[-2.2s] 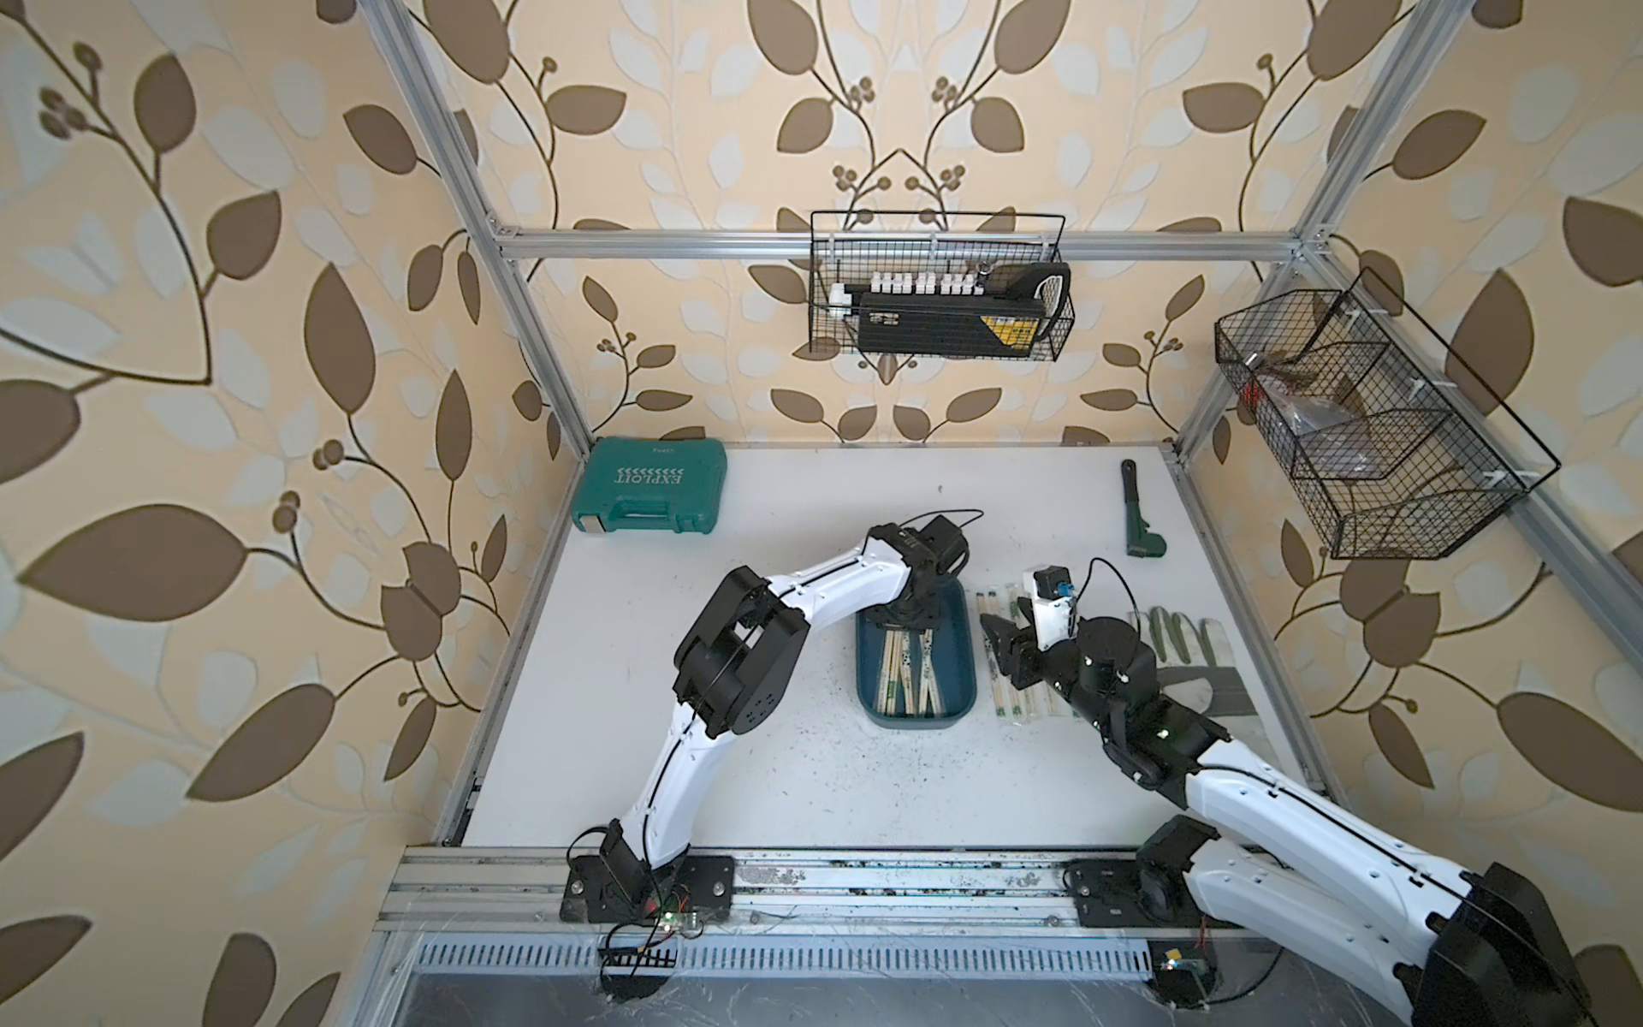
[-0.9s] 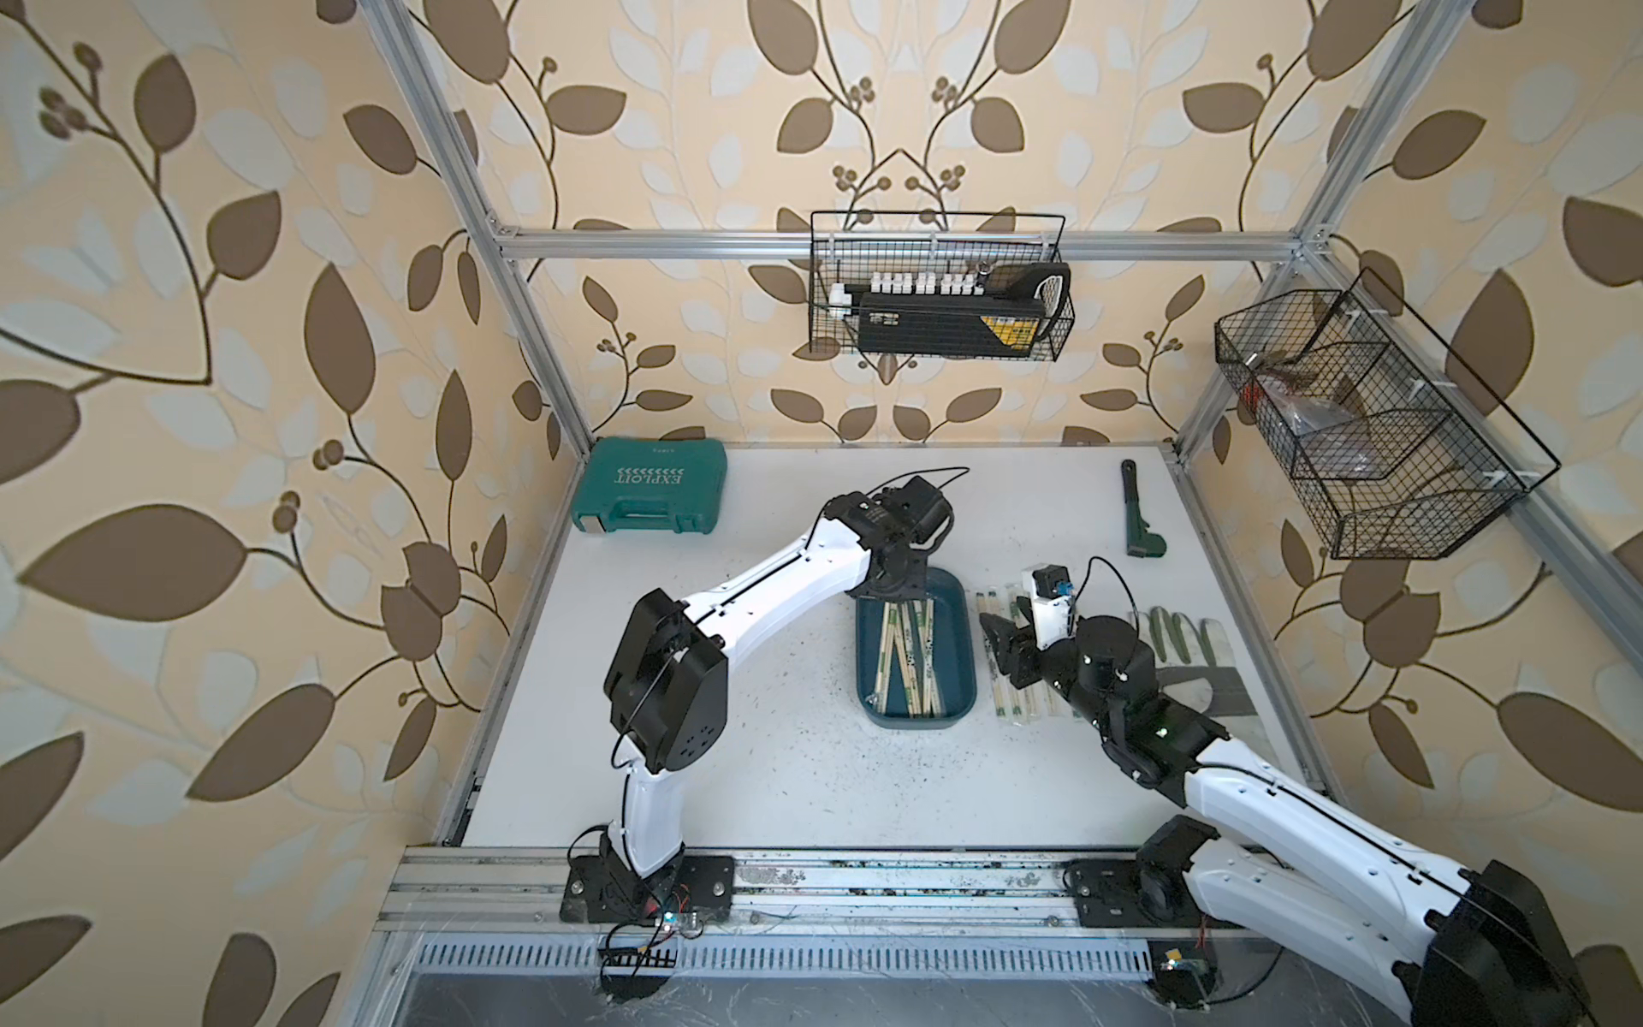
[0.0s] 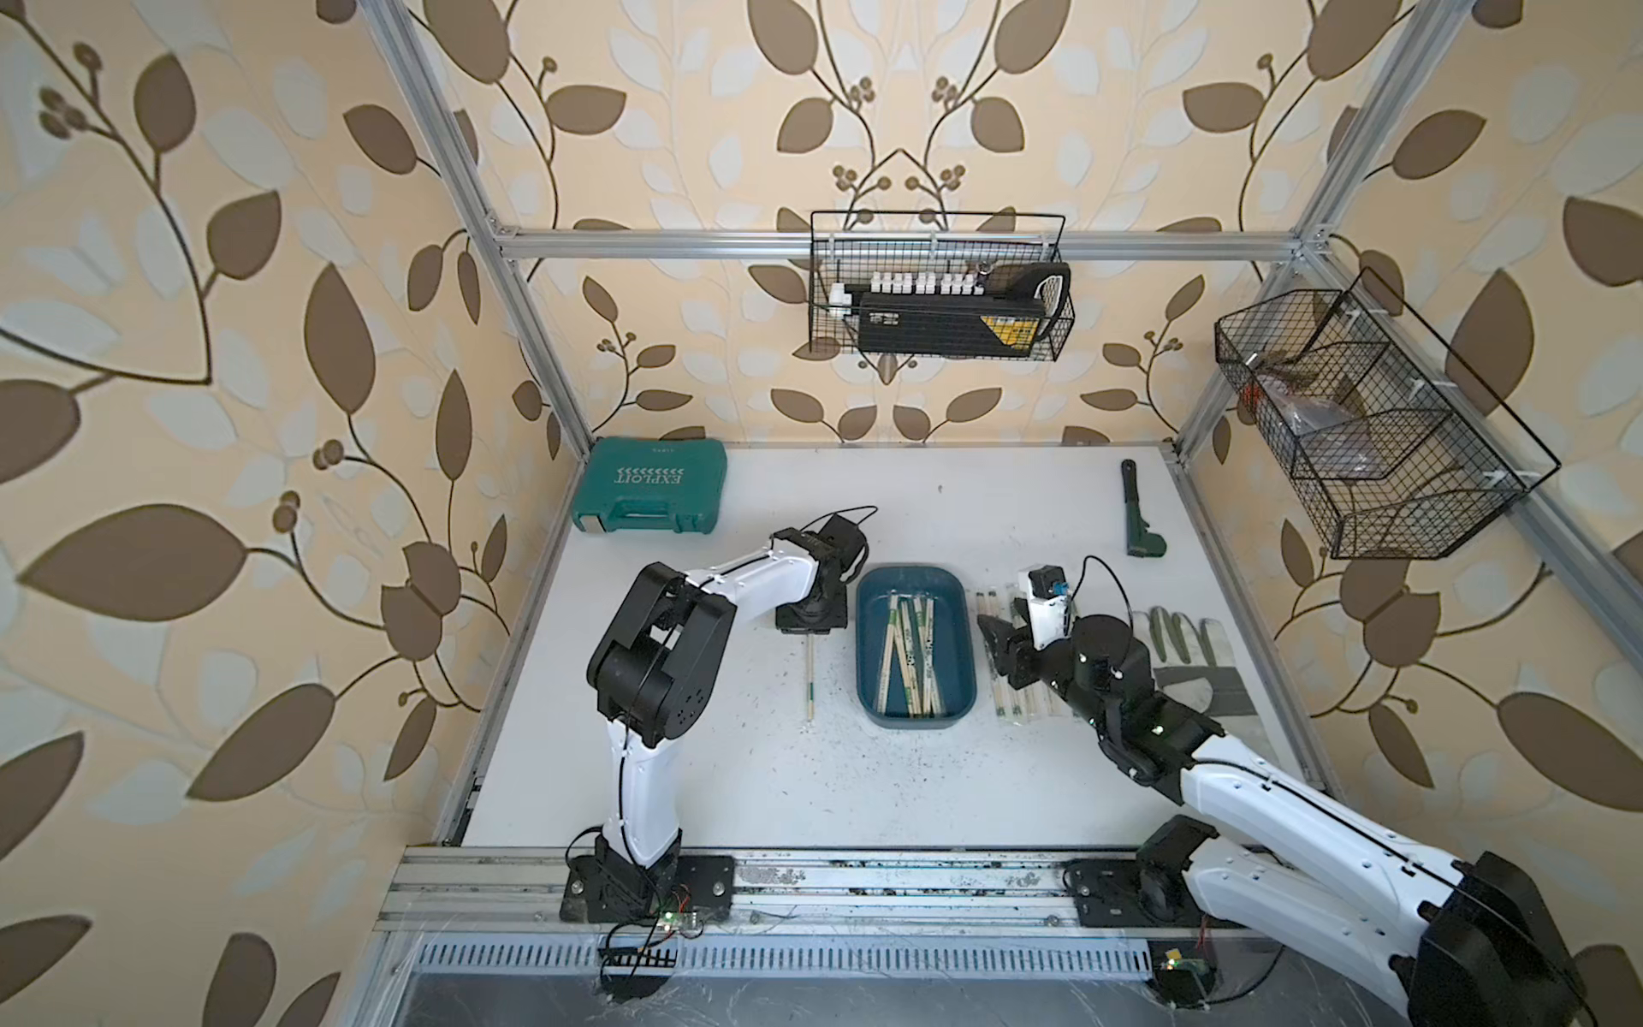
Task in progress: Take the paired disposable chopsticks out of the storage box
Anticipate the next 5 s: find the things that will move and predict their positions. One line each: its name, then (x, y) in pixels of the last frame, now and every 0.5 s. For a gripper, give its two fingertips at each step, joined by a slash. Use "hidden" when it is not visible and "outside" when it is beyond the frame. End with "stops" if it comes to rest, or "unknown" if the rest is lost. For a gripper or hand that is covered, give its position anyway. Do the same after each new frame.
wrapped chopstick pair: (886, 657) (886, 657) (886, 657) (886, 657) (886, 657) (886, 657) (886, 657) (875, 639) (834, 639) (883, 652) (893, 657)
wrapped chopstick pair with green band: (901, 655) (901, 655) (901, 655) (901, 655) (901, 655) (900, 656) (899, 657) (899, 642) (857, 642) (890, 655) (900, 657)
left gripper: (804, 629)/(811, 629) (804, 624)/(821, 624) (863, 575)/(878, 575) (886, 606)/(901, 606) (883, 619)/(899, 619) (884, 620)/(896, 620) (885, 621)/(894, 621) (876, 594)/(884, 594) (834, 588)/(842, 588) (864, 597)/(883, 599) (889, 619)/(907, 621)
right gripper: (978, 616)/(994, 668) (973, 619)/(991, 670) (994, 593)/(1004, 639) (1030, 583)/(1032, 634) (1027, 585)/(1030, 637) stops

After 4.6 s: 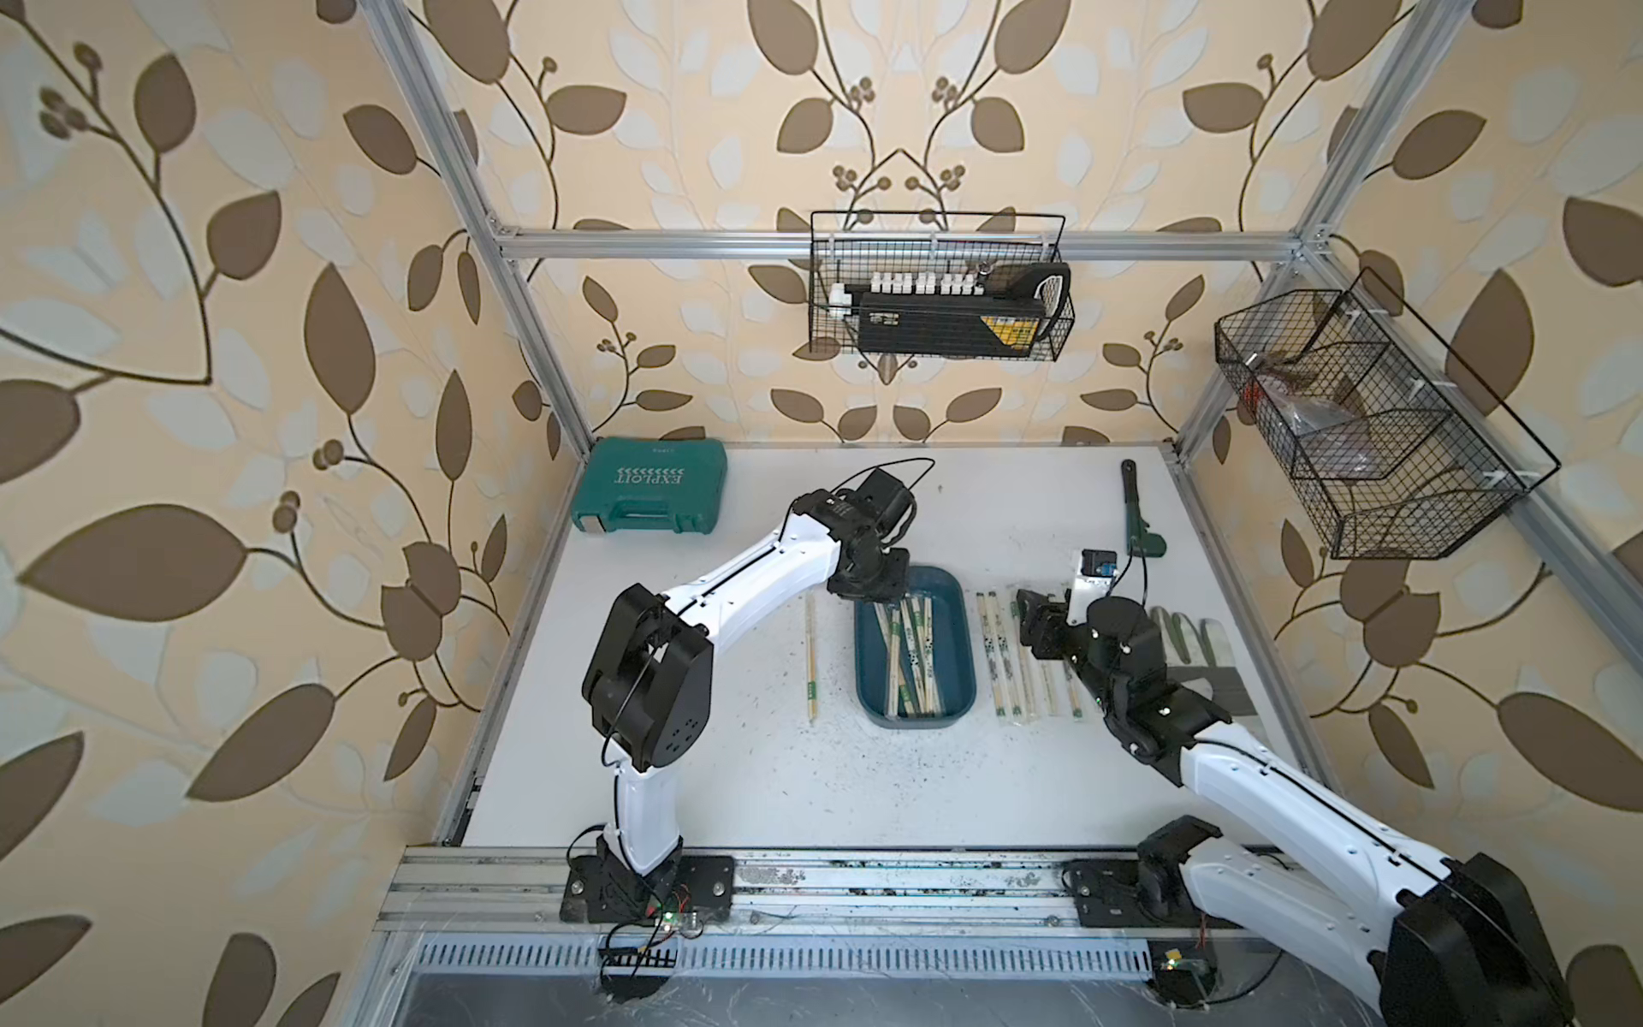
wrapped chopstick pair: (893, 655) (893, 657) (893, 657) (893, 657) (890, 657) (886, 657) (886, 651) (845, 637) (783, 641) (785, 662) (790, 660)
left gripper: (870, 598)/(891, 601) (893, 624)/(911, 626) (888, 644)/(906, 647) (888, 644)/(903, 647) (886, 644)/(898, 645) (883, 642)/(891, 642) (885, 632)/(893, 632) (844, 610)/(852, 610) (778, 616)/(786, 616) (779, 639)/(788, 639) (780, 637)/(795, 637)
right gripper: (1017, 591)/(1022, 642) (1017, 591)/(1022, 642) (1017, 591)/(1022, 642) (1016, 591)/(1022, 642) (1015, 592)/(1020, 644) (1014, 593)/(1019, 644) (1014, 593)/(1019, 644) (1013, 594)/(1018, 644) (995, 602)/(1005, 654) (969, 614)/(988, 671) (965, 621)/(986, 680)

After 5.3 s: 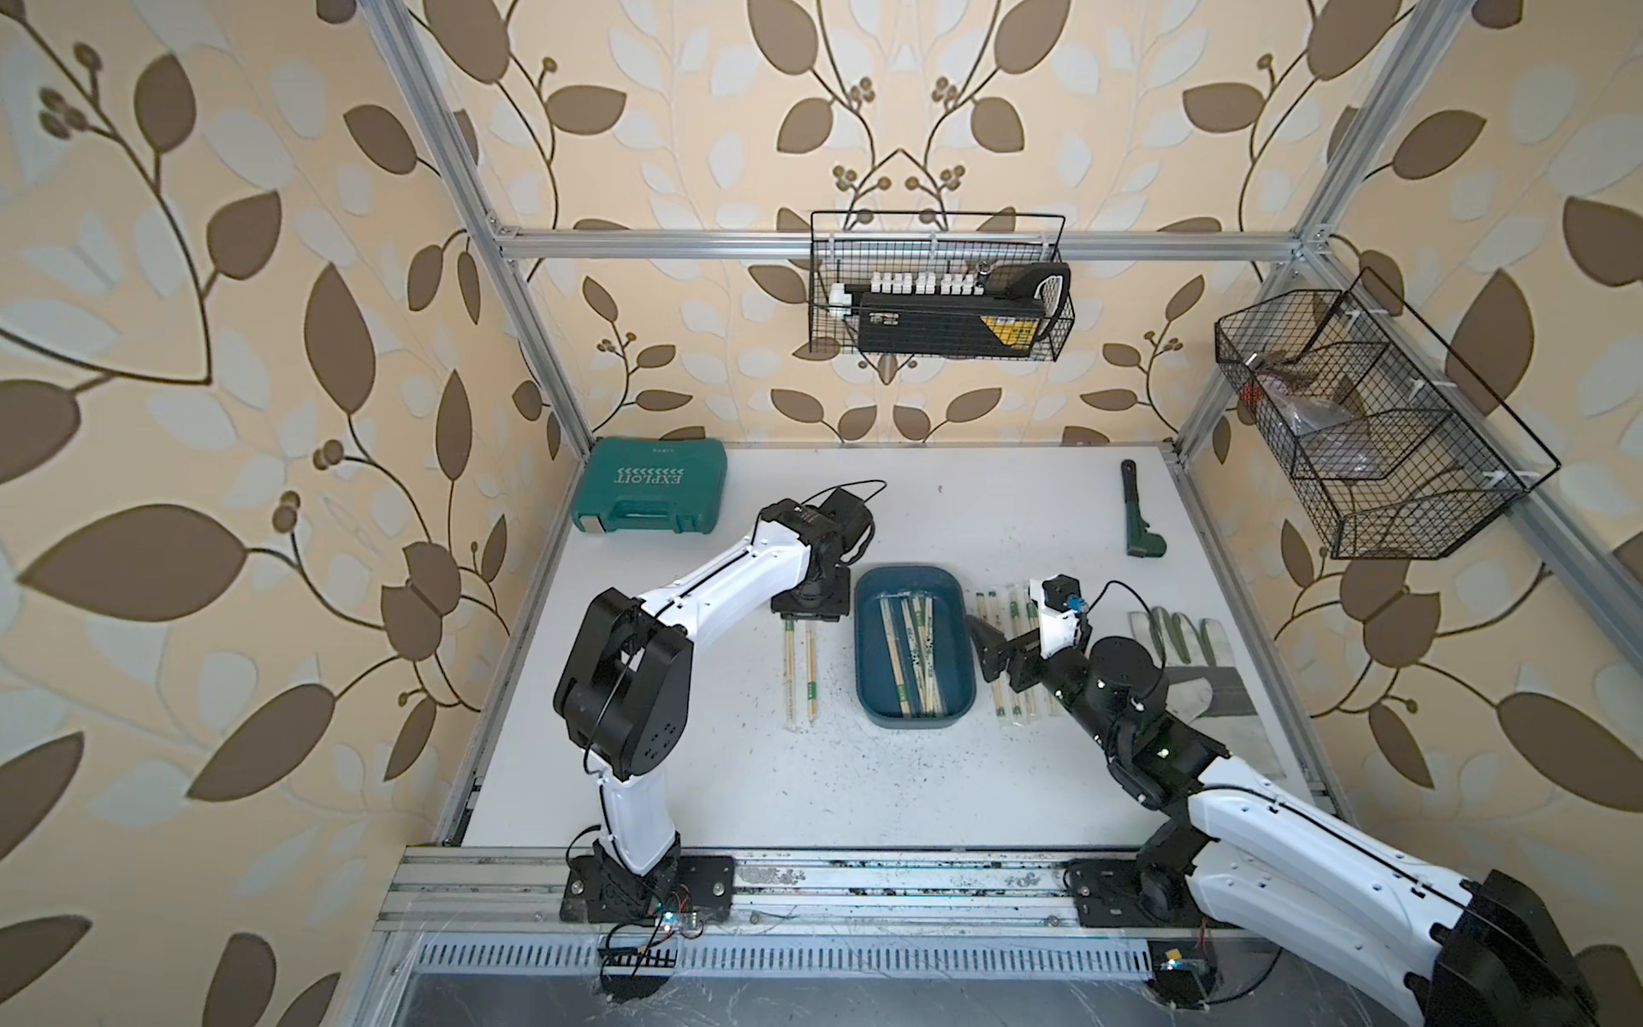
wrapped chopstick pair with green band: (893, 655) (893, 655) (893, 655) (891, 655) (893, 653) (839, 638) (778, 635) (751, 678) (757, 662) stops
left gripper: (804, 619)/(819, 619) (880, 608)/(896, 608) (883, 626)/(898, 626) (885, 627)/(894, 627) (890, 618)/(898, 618) (837, 594)/(845, 594) (777, 584)/(785, 584) (753, 633)/(761, 633) (752, 629)/(768, 629) (755, 606)/(770, 606) (855, 609)/(870, 609)
right gripper: (968, 616)/(986, 678) (983, 608)/(996, 675) (983, 608)/(996, 675) (983, 608)/(996, 675) (983, 608)/(996, 675) (983, 608)/(996, 675) (983, 609)/(996, 676) (983, 611)/(996, 678) (983, 611)/(996, 678) (983, 611)/(996, 678) (1001, 602)/(1010, 669)

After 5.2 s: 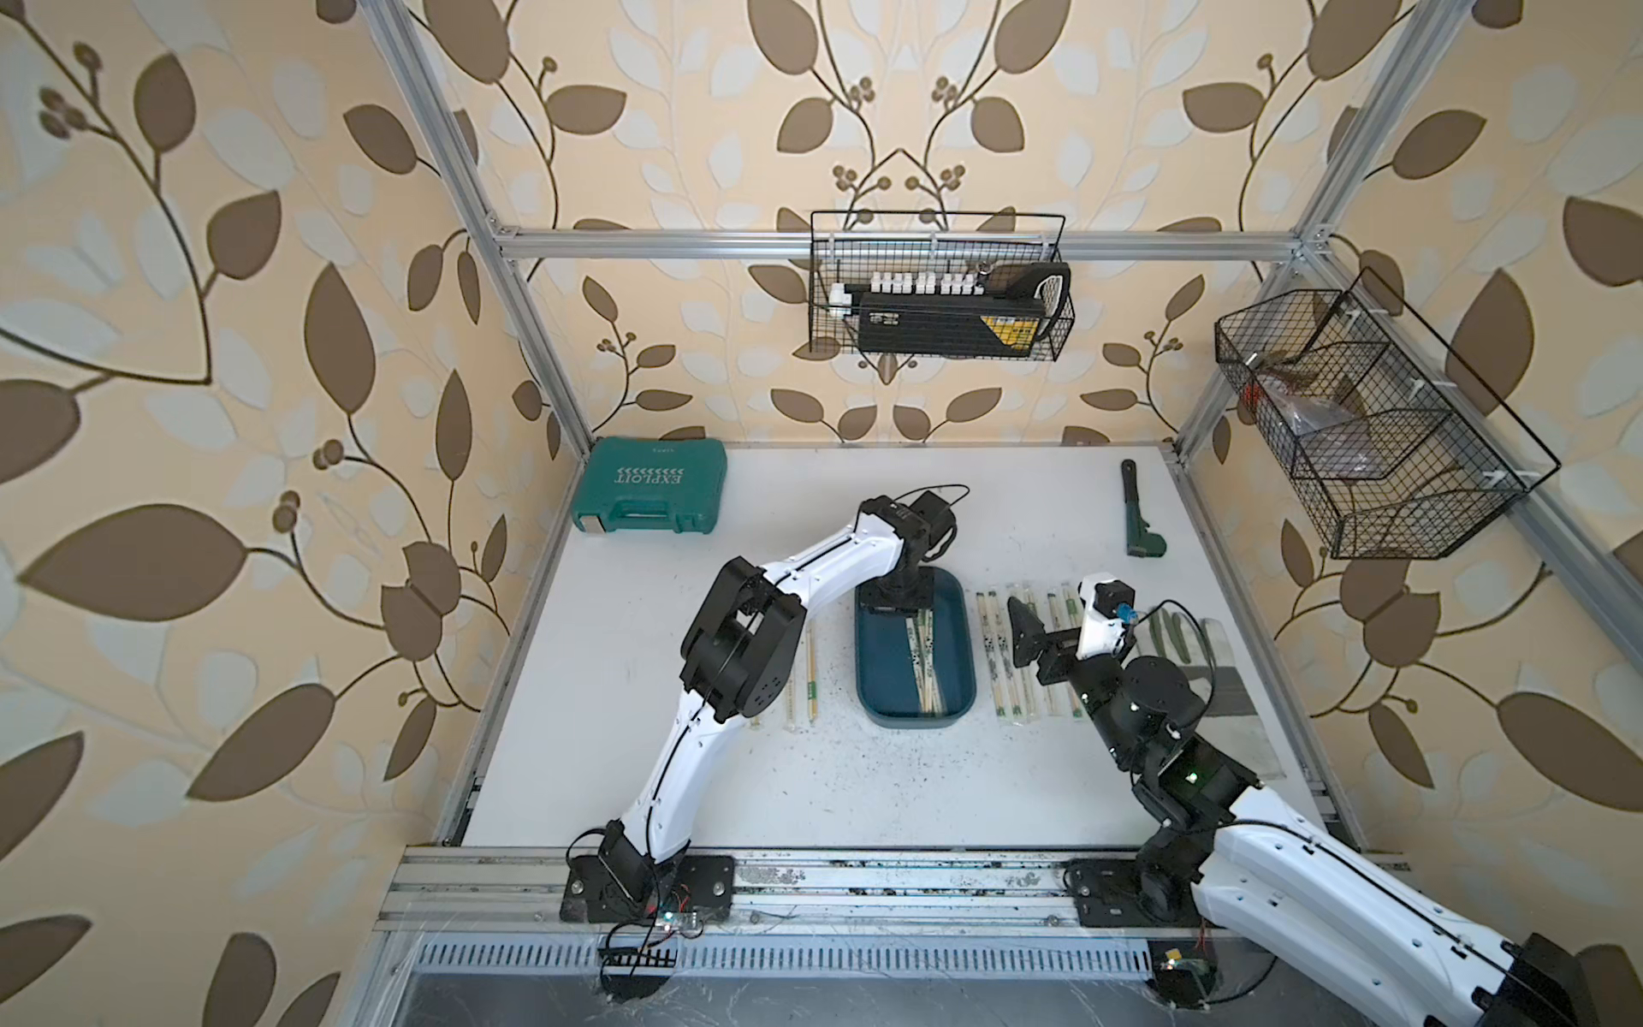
wrapped chopstick pair with green print: (914, 655) (914, 655) (904, 655) (906, 647) (858, 638) (755, 653) (729, 667) (729, 660) (729, 660) hidden hidden
left gripper: (901, 611)/(916, 611) (901, 614)/(916, 614) (901, 616)/(909, 616) (903, 601)/(911, 601) (851, 585)/(858, 585) (743, 595)/(751, 595) (727, 624)/(735, 624) (732, 616)/(748, 616) (820, 578)/(835, 578) (907, 616)/(923, 616) (919, 632)/(934, 632)
right gripper: (1009, 598)/(1017, 665) (1004, 601)/(1011, 668) (1004, 601)/(1011, 668) (1004, 601)/(1011, 668) (991, 610)/(1004, 676) (964, 630)/(988, 694) (953, 639)/(983, 703) (957, 635)/(987, 702) (992, 611)/(1007, 680) (1016, 609)/(1025, 680) (1014, 611)/(1021, 683)

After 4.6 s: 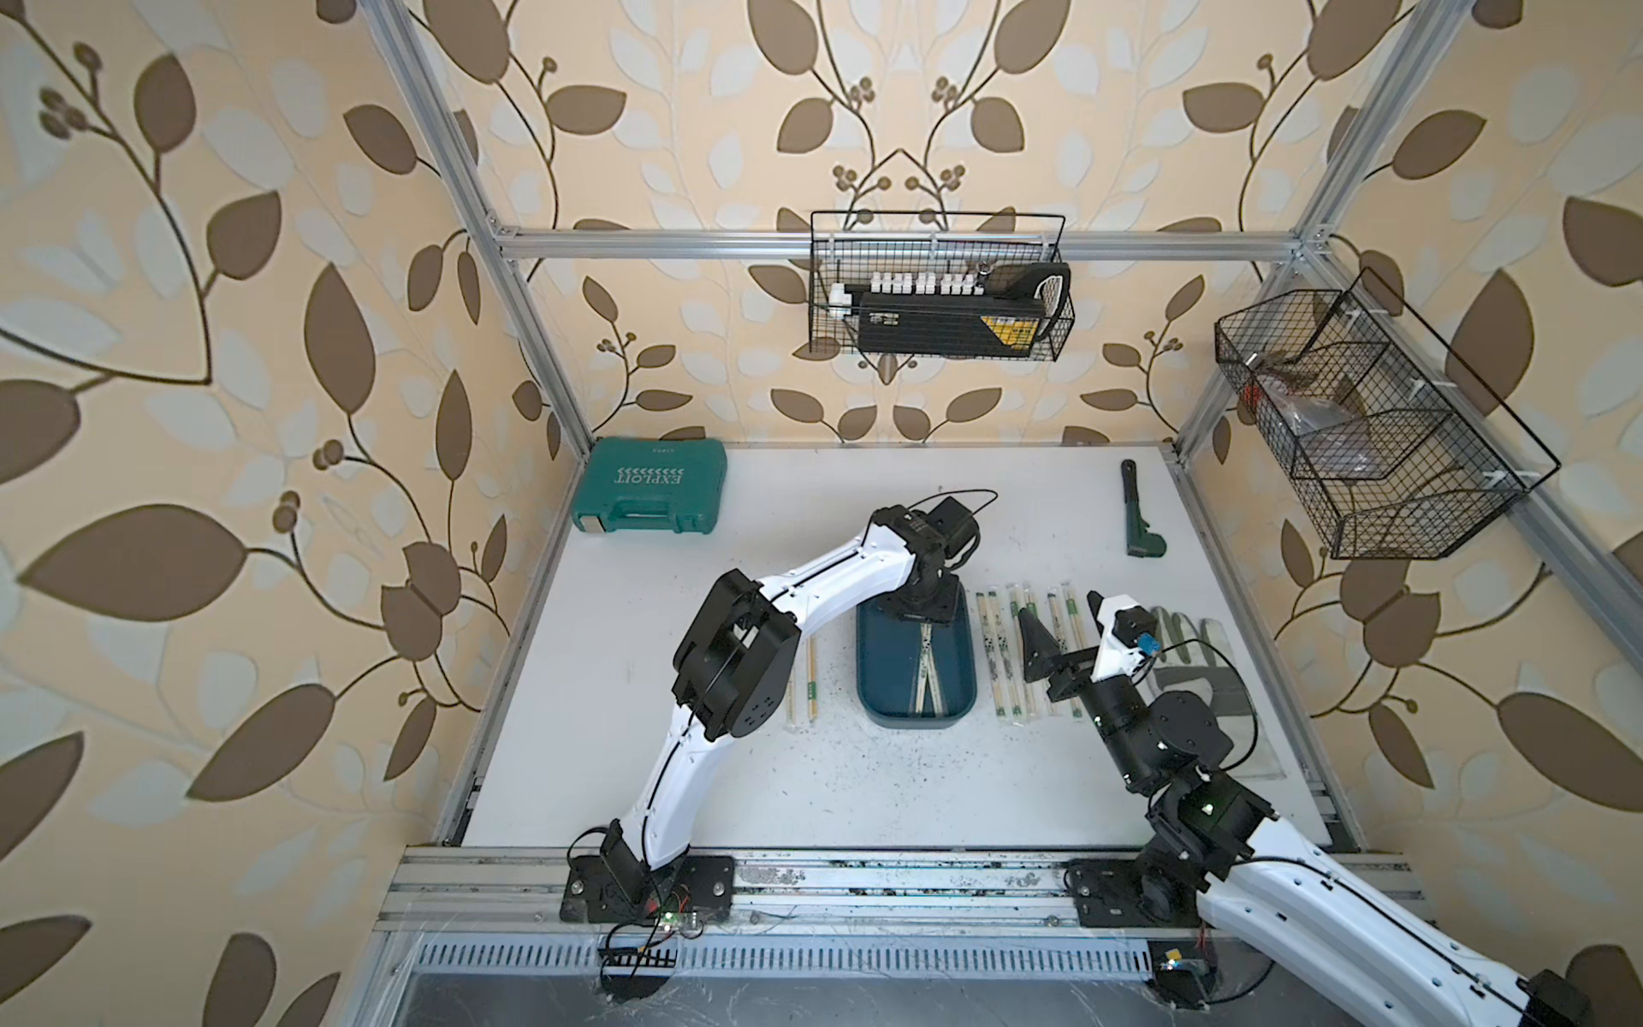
wrapped chopstick pair: (924, 655) (922, 655) (913, 658) (909, 660) (909, 660) (909, 660) (909, 655) (909, 650) (777, 649) (705, 656) (702, 656)
left gripper: (919, 621)/(934, 621) (919, 633)/(933, 633) (917, 636)/(927, 636) (919, 632)/(927, 632) (919, 632)/(926, 632) (916, 637)/(924, 637) (915, 625)/(923, 625) (914, 614)/(922, 614) (775, 616)/(783, 616) (703, 627)/(711, 627) (701, 631)/(713, 632)
right gripper: (1019, 608)/(1027, 680) (1013, 612)/(1021, 683) (1006, 616)/(1016, 683) (1003, 616)/(1014, 683) (1001, 616)/(1011, 683) (1001, 616)/(1011, 683) (1001, 616)/(1011, 683) (1001, 616)/(1011, 683) (992, 616)/(1005, 684) stops

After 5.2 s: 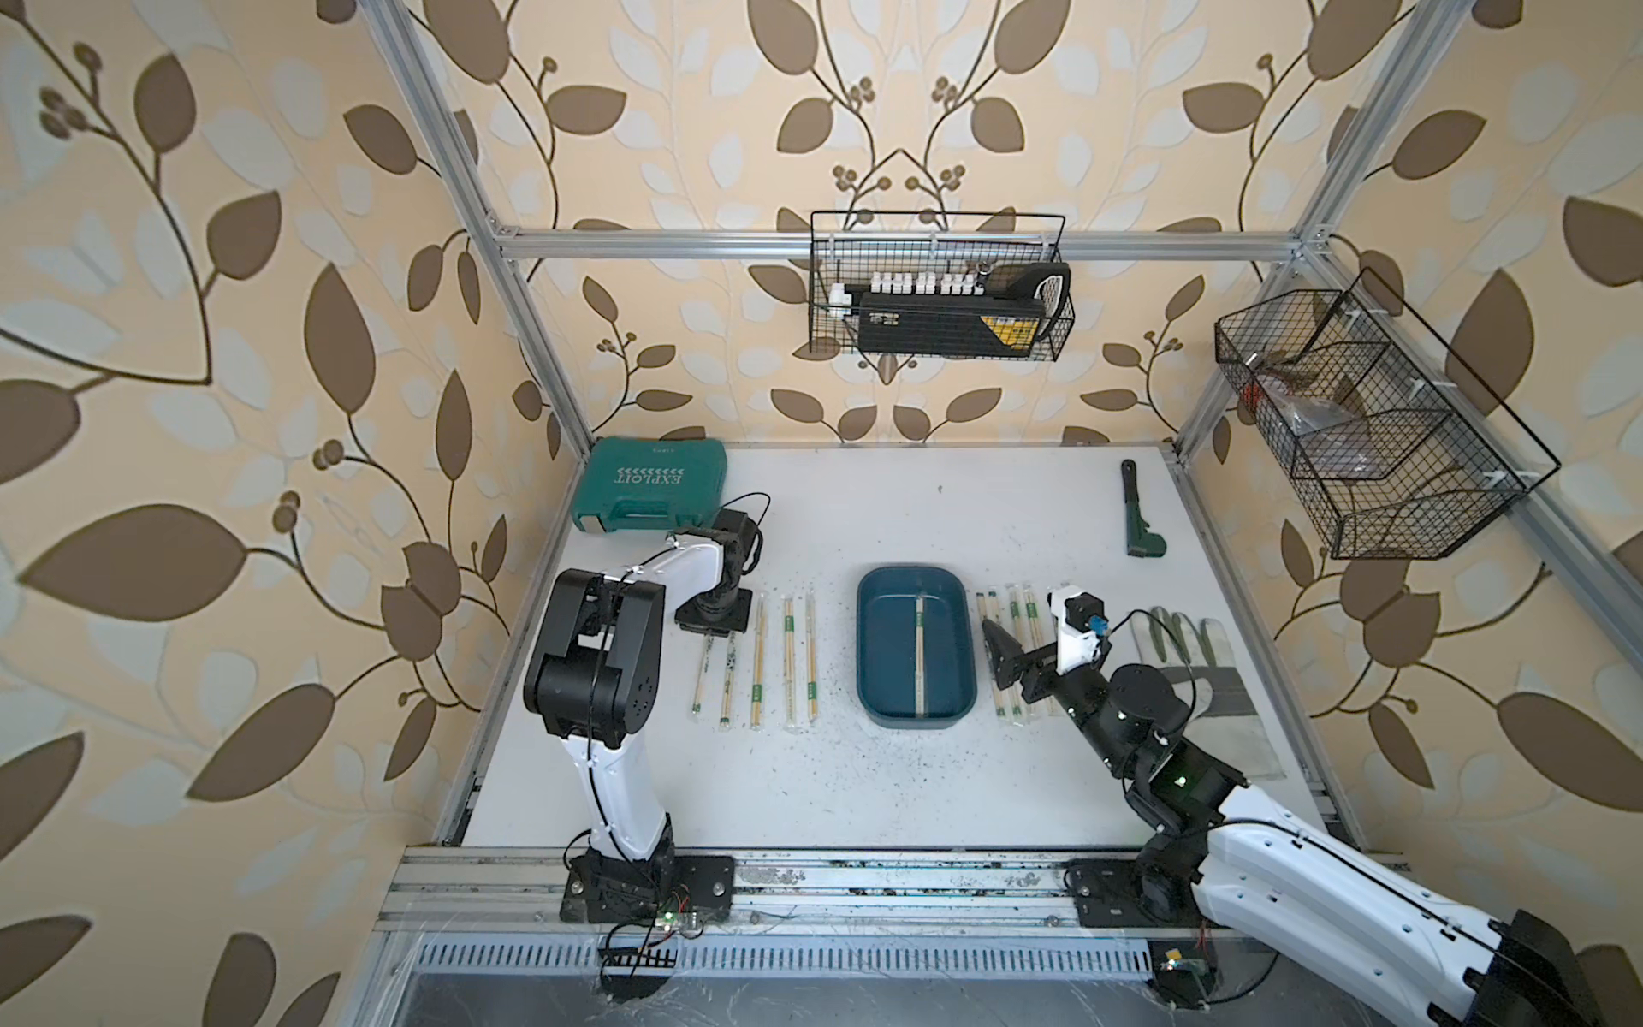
wrapped chopstick pair: (919, 655) (919, 655) (919, 655) (919, 655) (913, 658) (926, 623) (917, 606) stops
left gripper: (701, 632)/(716, 634) (804, 600)/(819, 602) (886, 603)/(901, 606) (909, 633)/(925, 635) (911, 635)/(922, 636) (924, 610)/(931, 610) (890, 587)/(898, 587) (883, 600)/(893, 597) (903, 622)/(915, 614) (911, 634)/(923, 622) (911, 619)/(918, 610)
right gripper: (983, 619)/(999, 686) (1001, 611)/(1011, 679) (1019, 603)/(1024, 674) (1022, 602)/(1026, 674) (1016, 605)/(1023, 675) stops

